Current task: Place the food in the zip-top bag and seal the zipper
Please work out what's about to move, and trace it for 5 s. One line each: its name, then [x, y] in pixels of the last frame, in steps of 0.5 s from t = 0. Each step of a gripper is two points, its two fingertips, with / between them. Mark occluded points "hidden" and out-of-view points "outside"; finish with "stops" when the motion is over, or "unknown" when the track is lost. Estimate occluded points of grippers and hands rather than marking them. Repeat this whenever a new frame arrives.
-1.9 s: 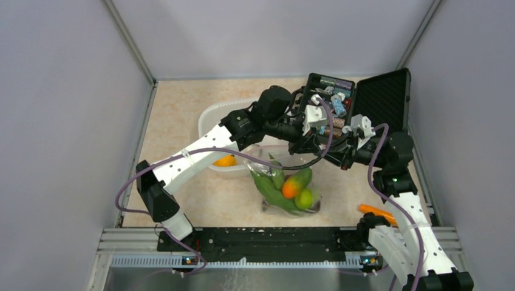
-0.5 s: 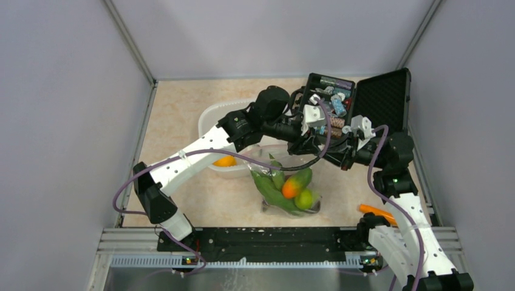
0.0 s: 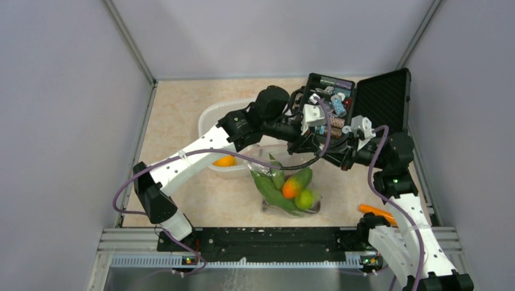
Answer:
robot's left gripper: [321, 149]/[321, 151] [319, 148]/[319, 148] [313, 150]/[313, 150] [313, 153]/[313, 153] [313, 152]/[313, 152] [313, 150]/[313, 150] [305, 150]/[305, 150] [303, 152]/[303, 152] [306, 151]/[306, 151] [305, 148]/[305, 148] [295, 147]/[295, 147]

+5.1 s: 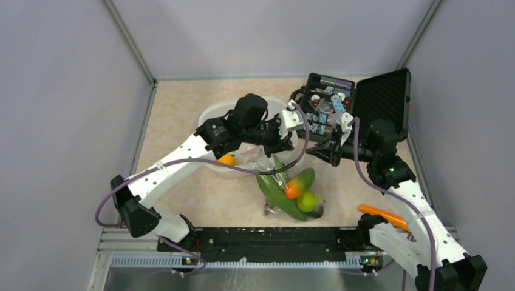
robot's left gripper: [292, 147]/[292, 147] [287, 144]/[289, 152] [276, 130]/[285, 153] [284, 133]/[287, 152] [288, 140]/[289, 150] [290, 149]/[290, 149] [282, 148]/[282, 149] [279, 150]/[280, 150] [289, 147]/[289, 147] stops
robot's right gripper: [306, 150]/[306, 150] [306, 150]/[306, 150] [306, 150]/[306, 150] [306, 150]/[306, 150] [307, 150]/[307, 150] [307, 149]/[307, 149] [308, 148]/[308, 148] [306, 155]/[310, 142] [307, 149]/[310, 135] [298, 148]/[298, 143] [298, 146]/[298, 146]

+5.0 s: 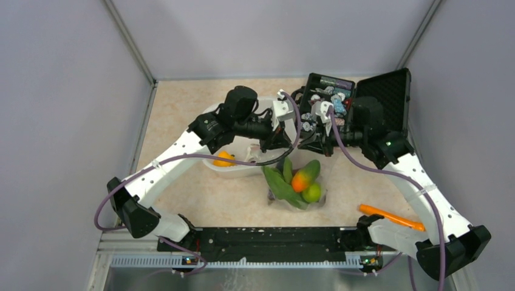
clear zip-top bag of produce: [293, 174] [298, 177] [298, 178] [299, 178] [299, 178] [304, 171] [310, 162] [317, 153] [320, 149] [321, 146] [322, 145]
robot's left gripper: [292, 144]/[292, 145] [280, 147]/[280, 148] [267, 145]/[267, 145] [261, 147]/[261, 147] [259, 146]/[259, 146] [244, 132]/[257, 150] [223, 118]/[245, 131] [221, 118]/[244, 129] [224, 119]/[246, 130] [223, 119]/[246, 129] [190, 117]/[215, 114]
robot's right gripper: [298, 146]/[298, 146] [298, 147]/[298, 147] [299, 147]/[299, 147] [299, 146]/[299, 146] [299, 146]/[299, 146] [300, 144]/[300, 144] [320, 131]/[320, 131] [327, 121]/[327, 121] [331, 120]/[332, 120] [326, 124]/[338, 119] [347, 111]/[365, 111]

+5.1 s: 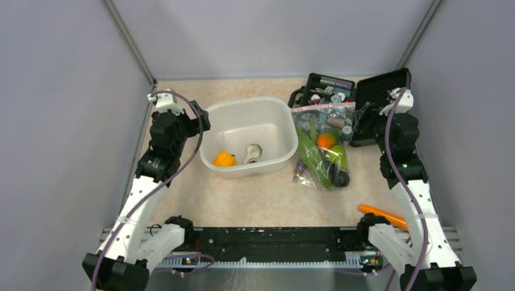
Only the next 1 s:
robot's left gripper: [182, 118]/[206, 112] [156, 131]/[177, 116] [153, 132]/[172, 116]

